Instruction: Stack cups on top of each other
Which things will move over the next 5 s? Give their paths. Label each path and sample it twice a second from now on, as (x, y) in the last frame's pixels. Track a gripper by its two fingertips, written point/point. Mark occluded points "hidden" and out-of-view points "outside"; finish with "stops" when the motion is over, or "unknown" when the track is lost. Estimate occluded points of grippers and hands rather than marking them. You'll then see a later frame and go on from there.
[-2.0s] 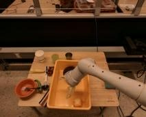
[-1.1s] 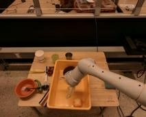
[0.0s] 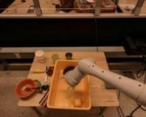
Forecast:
robot's right gripper: (66, 96)/(59, 80) (67, 95)/(59, 79) (81, 77)/(71, 63) (87, 69)/(75, 56) (83, 64)/(71, 54) (78, 56)/(66, 48) (78, 56)/(66, 50) (77, 56)/(66, 52) (77, 59)/(66, 55) (77, 60)/(68, 57) (75, 60)/(68, 57)

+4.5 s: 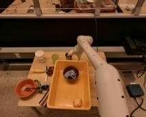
dark translucent cup: (69, 56) (68, 56) (68, 56) (68, 56) (69, 56) (69, 56) (69, 56) (69, 56) (68, 56) (68, 56) (67, 52)
robot's right gripper: (77, 60)/(68, 57) (75, 60)/(68, 57) (71, 55)/(70, 55) (71, 56)/(69, 55) (76, 55)/(68, 51) (76, 56)/(65, 52) (76, 57)/(65, 53) (74, 59)/(67, 56) (73, 60)/(67, 58) (71, 58)/(70, 58) (70, 54)/(70, 53)

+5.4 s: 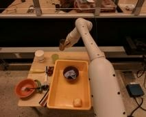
dark translucent cup: (62, 45) (53, 45) (54, 50) (54, 52) (54, 53) (54, 54) (54, 55) (55, 56) stops
robot's right gripper: (65, 47)/(65, 46) (57, 47)/(56, 47) (57, 52)/(57, 51) (57, 53)/(57, 53) (57, 55)/(56, 54) (59, 56)/(54, 54) (62, 57)/(50, 53) (62, 57)/(50, 53) (62, 58)/(50, 54) (62, 58)/(53, 55) (62, 58)/(53, 55)

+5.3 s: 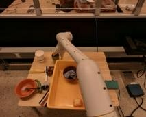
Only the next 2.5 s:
dark translucent cup: (55, 57) (55, 58) (54, 58) (54, 56) (54, 47) (52, 40)
green translucent cup: (55, 58) (55, 59) (54, 59) (54, 57) (54, 48) (51, 41)
robot's right gripper: (61, 59)/(53, 55) (61, 61)/(52, 58) (59, 62)/(55, 60) (58, 60)/(56, 59) (59, 50)/(57, 49) (54, 45)/(52, 43)

